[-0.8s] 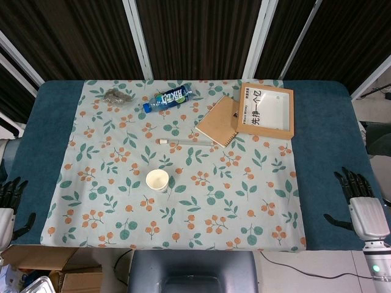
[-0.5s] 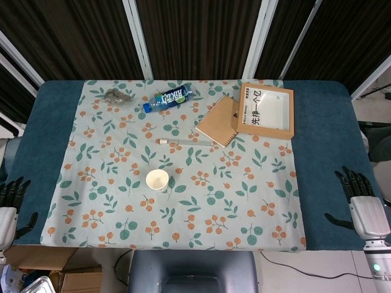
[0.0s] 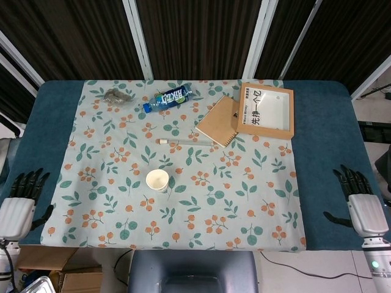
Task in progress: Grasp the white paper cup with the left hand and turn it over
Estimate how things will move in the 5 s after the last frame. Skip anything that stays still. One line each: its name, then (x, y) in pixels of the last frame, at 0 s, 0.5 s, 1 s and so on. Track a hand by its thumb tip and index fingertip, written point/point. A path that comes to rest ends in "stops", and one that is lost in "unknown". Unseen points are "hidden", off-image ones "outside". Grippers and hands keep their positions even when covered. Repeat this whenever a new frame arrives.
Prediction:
white paper cup: (158, 181) (158, 181) (158, 181) hidden hidden (158, 181) (159, 181) (152, 180) (145, 177) (143, 175) (144, 174)
left robot hand: (52, 206)/(49, 173) (108, 196)/(120, 167) (148, 192)/(165, 172) (160, 192)/(176, 177) (161, 192)/(177, 176) (160, 191)/(172, 180) (156, 188)/(165, 175) (147, 184)/(153, 170) (141, 185)/(144, 165) (139, 184)/(141, 158) (138, 184)/(151, 158)
right robot hand: (324, 213)/(334, 170) (324, 213)/(334, 169) (326, 212)/(338, 170) (329, 211)/(341, 168) (330, 210)/(342, 167) (331, 210)/(344, 167) (328, 210)/(340, 167) (326, 211)/(337, 168) stops

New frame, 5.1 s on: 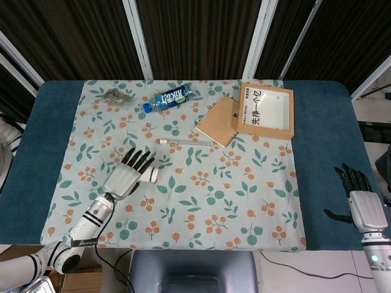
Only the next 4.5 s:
white paper cup: (144, 174) (144, 174) (144, 174) (144, 173) (147, 166) (138, 167) (136, 170) (135, 175) stops
left robot hand: (138, 184)/(153, 159) (148, 184)/(166, 164) (146, 184)/(163, 165) (146, 184)/(159, 167) (150, 175)/(157, 155) (141, 172)/(140, 152) (139, 175)/(137, 155) (137, 175)/(128, 144) (83, 197)/(80, 165) (51, 210)/(51, 178)
right robot hand: (324, 210)/(335, 168) (329, 210)/(340, 168) (329, 210)/(341, 168) (326, 212)/(337, 169) (322, 214)/(331, 171) (321, 214)/(330, 171) (321, 214)/(331, 170) (322, 212)/(332, 169) (336, 214)/(347, 171) (344, 215)/(356, 173)

